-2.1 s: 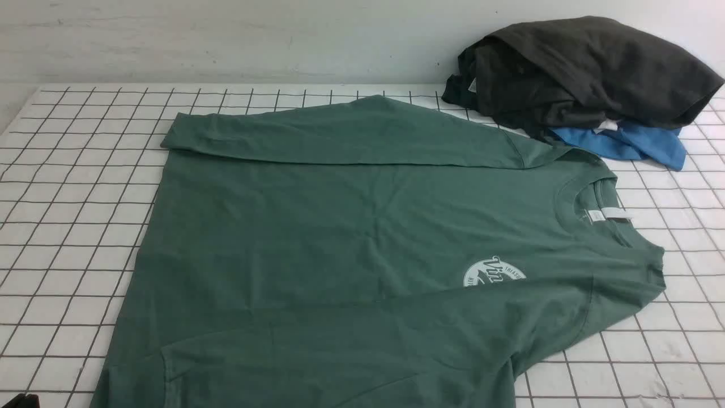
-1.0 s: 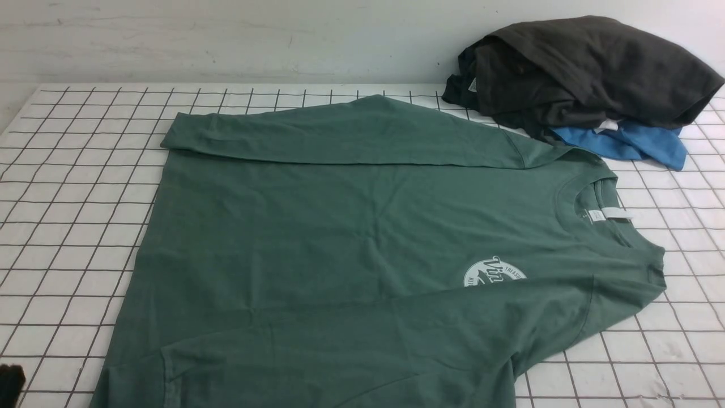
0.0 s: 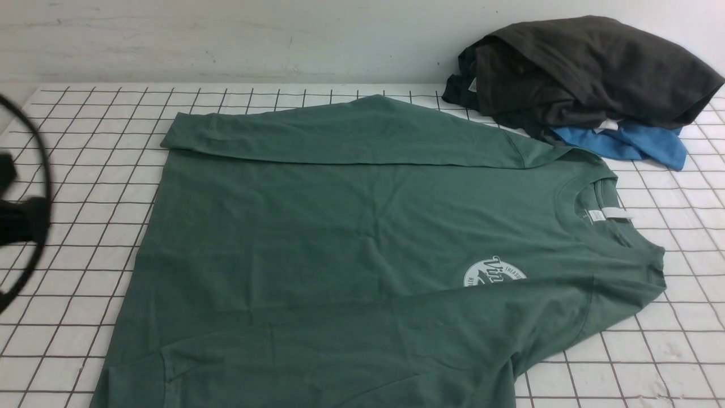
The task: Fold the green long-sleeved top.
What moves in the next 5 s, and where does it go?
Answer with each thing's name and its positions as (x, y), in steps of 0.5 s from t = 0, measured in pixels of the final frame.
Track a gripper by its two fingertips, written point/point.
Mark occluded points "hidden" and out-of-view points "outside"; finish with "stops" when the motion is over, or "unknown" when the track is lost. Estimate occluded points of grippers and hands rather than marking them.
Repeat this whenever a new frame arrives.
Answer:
robot's left gripper: (16, 174)/(16, 174) (99, 357)/(138, 358) (113, 379)/(132, 379) (119, 258)/(120, 258) (147, 190)/(159, 191) (152, 126)/(188, 123) (172, 124)/(177, 124) (149, 89)/(150, 89) (124, 243)/(130, 244) (136, 303)/(172, 333) (152, 384)/outside
robot's right gripper: outside (632, 318)/(633, 318) (607, 307)/(607, 306) (607, 304)/(607, 304) (607, 304)/(607, 304) (603, 310)/(604, 310) (596, 308)/(597, 308) (607, 315)/(608, 315) (604, 303)/(604, 303) (581, 313)/(581, 313) (566, 319)/(566, 319)

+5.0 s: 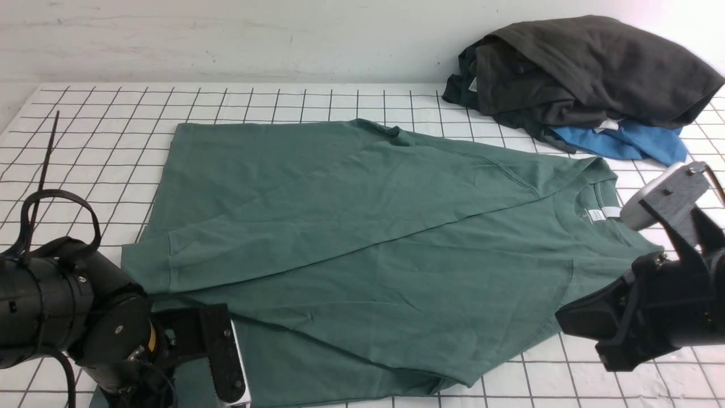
green long-sleeved top: (353, 261) (353, 261) (355, 257) (358, 254) (358, 251) (359, 233) (357, 193) (352, 173) stops
robot's left gripper: (152, 384)/outside (142, 387)/outside (149, 403)/(150, 407) (144, 376)/(145, 377) (136, 359)/(136, 360) (129, 352)/(129, 352) (111, 162)/(112, 162) (161, 105)/(172, 111) (228, 136)/(249, 142) (272, 159)/(272, 159) (192, 150)/(192, 150)
robot's right gripper: (566, 319)/(566, 319) (565, 321)/(565, 321) (560, 324)/(561, 323) (570, 295)/(570, 294) (617, 311)/(616, 273) (604, 288)/(604, 286) (595, 158)/(596, 157) (525, 129)/(532, 124) (452, 138)/(455, 136) (457, 107)/(457, 107) (505, 148)/(507, 147)

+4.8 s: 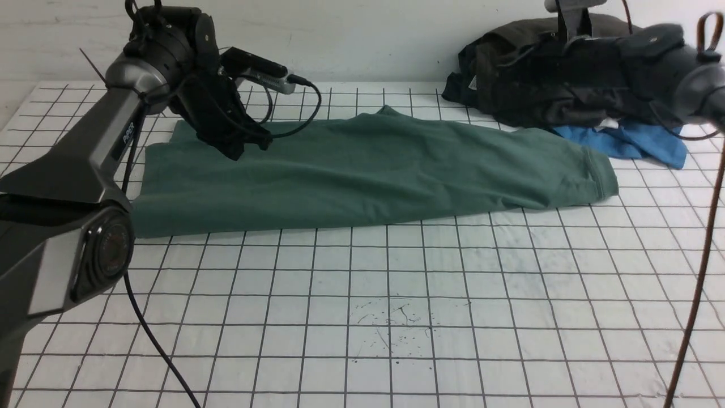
green long-sleeved top: (355, 175) (355, 175) (355, 175) (355, 175) (363, 173) (460, 181) (394, 182) (377, 189) stops
robot's left gripper: (239, 155)/(239, 155) (115, 148)/(115, 148) (156, 66)/(156, 66) outside (66, 182)/(66, 182) (31, 403)/(31, 403) (56, 358)/(56, 358) (66, 344)/(66, 345) (118, 328)/(118, 328) (75, 389)/(75, 389) (70, 378)/(70, 378)
robot's right gripper: (495, 70)/(497, 70) (570, 176)/(573, 176) (566, 155)/(604, 149) (586, 186)/(626, 189) (587, 165)/(590, 165) outside (348, 101)/(351, 102) (302, 122)/(330, 124) (273, 212)/(273, 212) (398, 51)/(399, 50) (573, 201)/(573, 200)

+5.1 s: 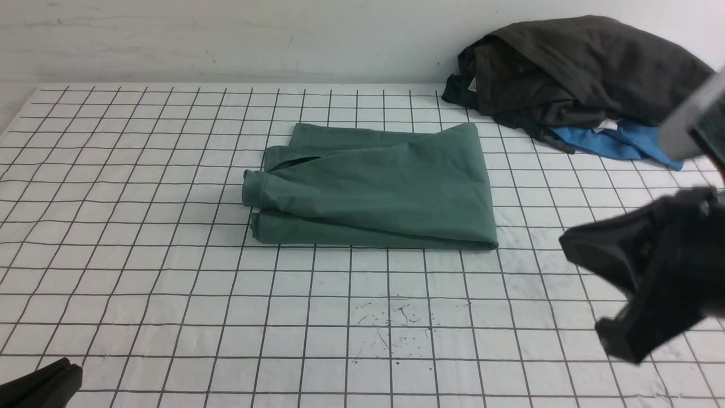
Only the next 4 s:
robot's left gripper: (70, 378)/(70, 378) (70, 378)/(70, 378) (71, 380)/(71, 380) (72, 381)/(72, 381) (74, 386)/(74, 386) (2, 345)/(2, 345) outside stops
robot's right gripper: (574, 234)/(574, 234) (588, 392)/(588, 392) (721, 355)/(722, 355) outside stops

